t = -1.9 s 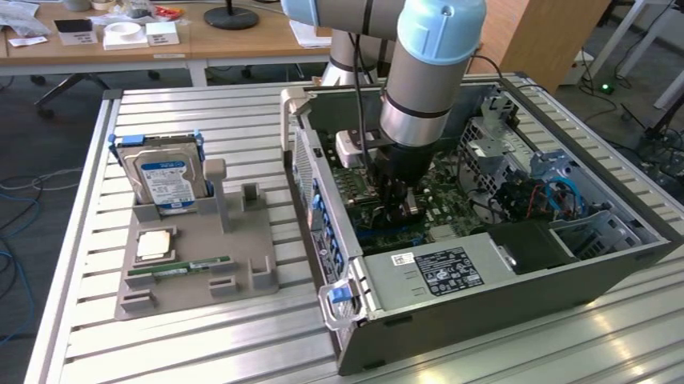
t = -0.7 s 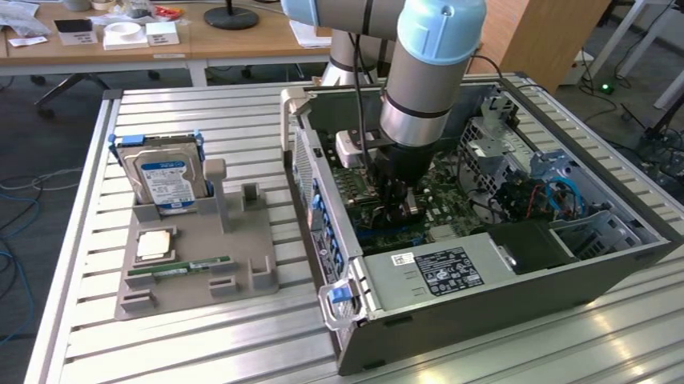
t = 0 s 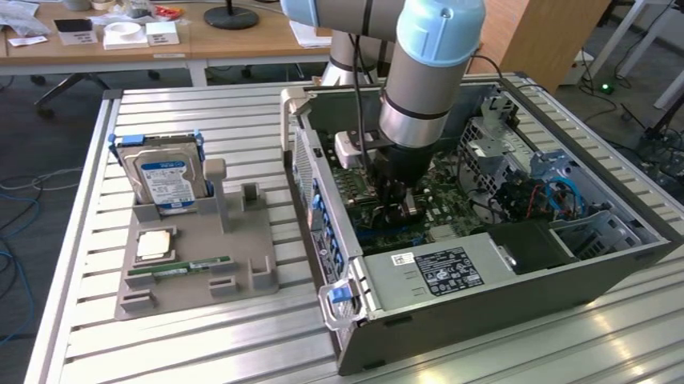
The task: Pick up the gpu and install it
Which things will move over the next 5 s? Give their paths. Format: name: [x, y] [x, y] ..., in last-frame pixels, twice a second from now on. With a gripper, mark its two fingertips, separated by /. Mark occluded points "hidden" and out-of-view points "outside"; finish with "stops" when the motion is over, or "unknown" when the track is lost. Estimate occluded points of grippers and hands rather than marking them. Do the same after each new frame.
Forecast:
gripper: [380, 216]/[384, 225] [379, 212]/[386, 228] [377, 206]/[389, 233] [377, 206]/[389, 232] [378, 203]/[390, 229] [380, 197]/[392, 224] [382, 189]/[395, 216] [384, 180]/[397, 207] [386, 172]/[400, 199] [388, 166]/[402, 193] [390, 158]/[404, 186]

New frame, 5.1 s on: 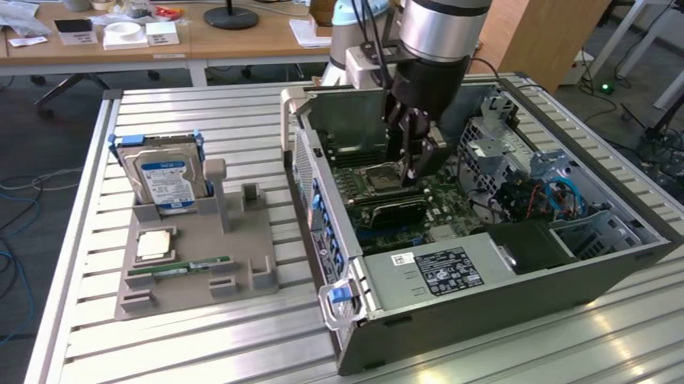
gripper: [391, 157]/[405, 184] [392, 151]/[407, 179] [392, 150]/[407, 177] [392, 149]/[407, 177] [392, 149]/[407, 177] [394, 153]/[406, 175] [396, 159]/[402, 171] [398, 164]/[400, 166] stops

